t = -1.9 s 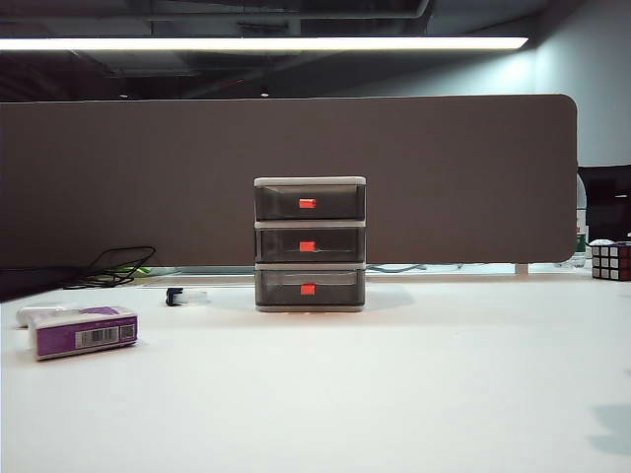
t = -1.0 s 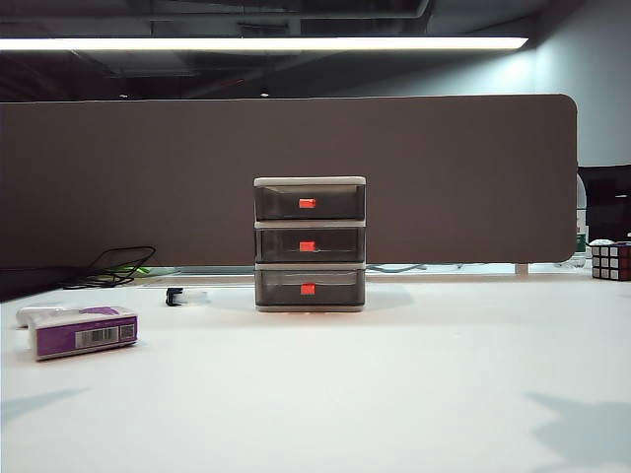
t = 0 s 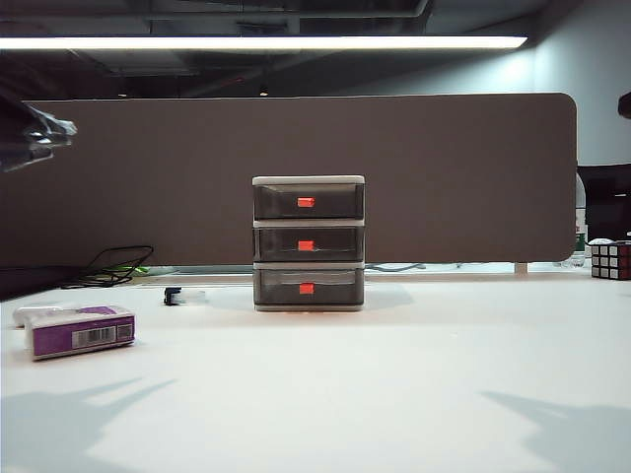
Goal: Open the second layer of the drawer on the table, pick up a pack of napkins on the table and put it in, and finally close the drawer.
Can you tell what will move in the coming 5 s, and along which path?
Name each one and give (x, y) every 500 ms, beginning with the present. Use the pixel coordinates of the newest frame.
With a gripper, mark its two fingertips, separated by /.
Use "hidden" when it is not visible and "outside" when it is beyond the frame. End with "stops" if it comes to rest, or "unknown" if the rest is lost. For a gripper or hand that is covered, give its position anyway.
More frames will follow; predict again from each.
robot's left gripper: (42, 142)/(56, 130) (202, 198)/(223, 191) (262, 180)/(281, 174) (282, 243)/(327, 236) (285, 246)/(331, 238) (285, 251)/(329, 243) (287, 244)/(330, 237) (285, 251)/(328, 244) (284, 251)/(315, 245) (295, 249)/(327, 245) (303, 255)/(318, 253)
robot's right gripper: (629, 92)/(629, 92) (566, 87)/(566, 87) (444, 129)/(444, 129) (379, 137)/(379, 137) (349, 136)/(349, 136) (327, 146)/(327, 146) (309, 153)/(309, 153) (304, 164)/(304, 164) stops

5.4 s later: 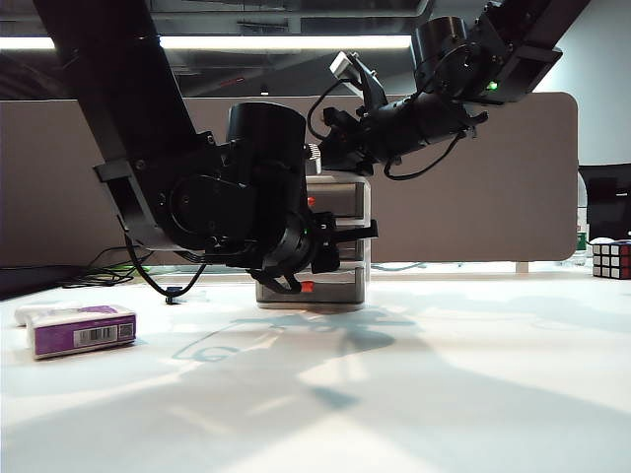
translucent drawer with red handle: (313, 243) (313, 243) (314, 243) (314, 243) (314, 243) (315, 243) (310, 244) (300, 244) (296, 240) (297, 242) (299, 244)
small three-drawer cabinet: (314, 242) (314, 242) (316, 242) (316, 242) (317, 242) (318, 242) (313, 243) (303, 244) stops
robot's left gripper: (302, 255)/(319, 253) (299, 248)/(323, 246) (294, 252)/(316, 250) (292, 250)/(314, 248) (293, 246)/(315, 243) (302, 242)/(312, 241) (306, 243)/(308, 243) (285, 246)/(288, 246) (281, 236)/(284, 236) (281, 234)/(284, 234) (291, 245)/(293, 245)
robot's right gripper: (306, 167)/(306, 167) (306, 167)/(306, 167) (306, 168)/(306, 168) (306, 169)/(306, 169) (306, 169)/(306, 169) (306, 169)/(306, 169) (306, 170)/(306, 170) (276, 167)/(276, 167) (281, 159)/(281, 159) (295, 198)/(295, 198) (301, 199)/(301, 199)

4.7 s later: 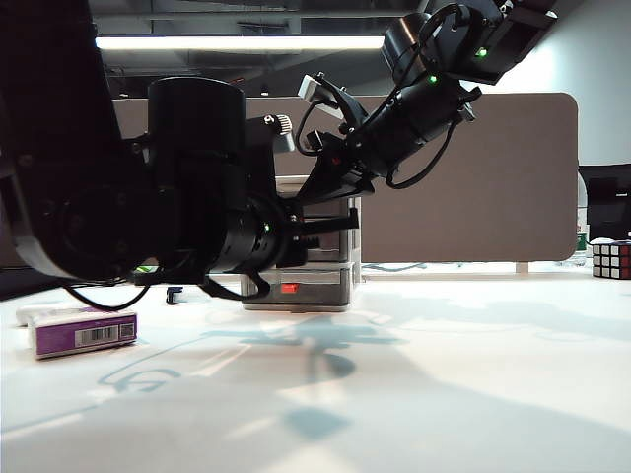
robot's left gripper: (291, 239)/(293, 239) (279, 246)/(304, 244) (291, 243)/(315, 241) (282, 249)/(308, 248) (282, 250)/(307, 249) (282, 242)/(307, 239) (286, 238)/(311, 235) (287, 244)/(304, 242) (290, 242)/(299, 241) (294, 244)/(296, 244) (294, 247)/(296, 247)
robot's right gripper: (301, 200)/(301, 200) (301, 199)/(301, 199) (305, 200)/(305, 200) (297, 198)/(297, 198) (295, 197)/(295, 197) (303, 203)/(303, 203) (300, 203)/(300, 203) (300, 202)/(300, 202) (300, 202)/(300, 202) (309, 202)/(309, 202) (320, 207)/(320, 207)

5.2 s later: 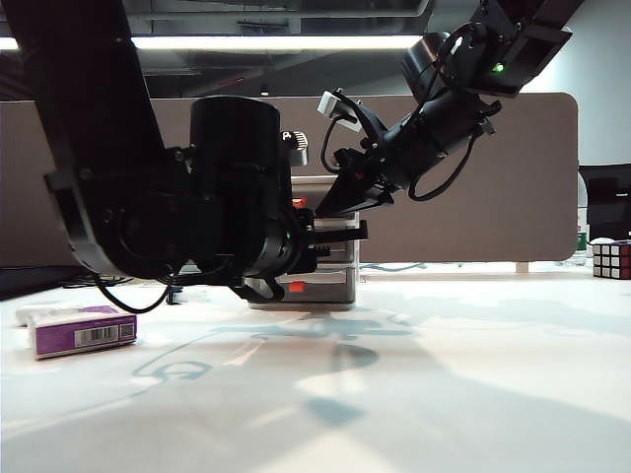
purple and white napkin pack: (83, 332) (83, 332) (83, 332) (83, 332) (83, 332) (83, 332) (84, 330) (90, 321) (114, 328) stops
robot's left gripper: (295, 247)/(297, 247) (273, 247)/(276, 247) (280, 260)/(283, 260) (194, 219)/(255, 216) (80, 200)/(113, 201) outside/(33, 178) outside/(55, 276) (54, 311)/(96, 319) (62, 313)/(100, 329) (80, 323)/(112, 340) (108, 314)/(131, 323)
robot's right gripper: (320, 213)/(320, 213) (319, 211)/(319, 211) (318, 210)/(318, 210) (319, 209)/(319, 209) (314, 197)/(314, 197) (314, 159)/(314, 159) (314, 152)/(314, 152) (315, 155)/(315, 155) (316, 160)/(316, 160) stops

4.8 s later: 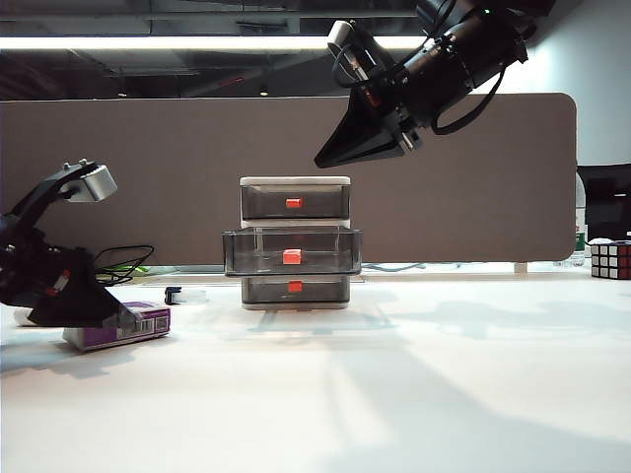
purple and white napkin pack: (117, 326) (119, 326) (135, 272) (178, 131) (274, 181) (301, 240) (304, 251) (304, 250) (304, 250) (300, 249) (300, 246)
robot's left gripper: (100, 311)/(131, 325) (105, 322)/(129, 331) (123, 296)/(133, 298) (165, 125)/(180, 127) (263, 173)/(276, 173) (289, 219)/(313, 222) (270, 182)/(297, 181) (257, 204)/(258, 203) (272, 263)/(273, 263) (280, 266)/(281, 266) (277, 239)/(278, 239)
robot's right gripper: (318, 163)/(318, 163) (318, 163)/(318, 163) (319, 165)/(319, 165) (319, 165)/(319, 165) (322, 158)/(322, 158) (332, 159)/(332, 159) (332, 149)/(332, 149) (318, 140)/(318, 140) (292, 154)/(292, 154) (294, 176)/(294, 176) (293, 181)/(293, 181)

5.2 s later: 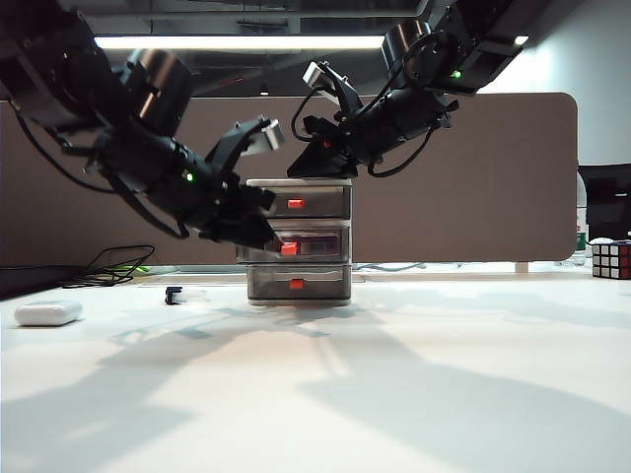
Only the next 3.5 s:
purple and white napkin pack: (301, 244) (304, 243) (308, 243) (317, 244) stops
translucent drawer with red handle: (294, 244) (297, 243) (301, 243) (308, 245) stops
robot's left gripper: (280, 245)/(282, 245) (272, 243)/(273, 243) (268, 240)/(269, 241) (143, 122)/(145, 122) outside outside outside outside
robot's right gripper: (293, 180)/(293, 180) (295, 182)/(295, 182) (295, 183)/(295, 183) (345, 54)/(345, 54) (520, 54)/(520, 54) (621, 145)/(621, 145) outside outside

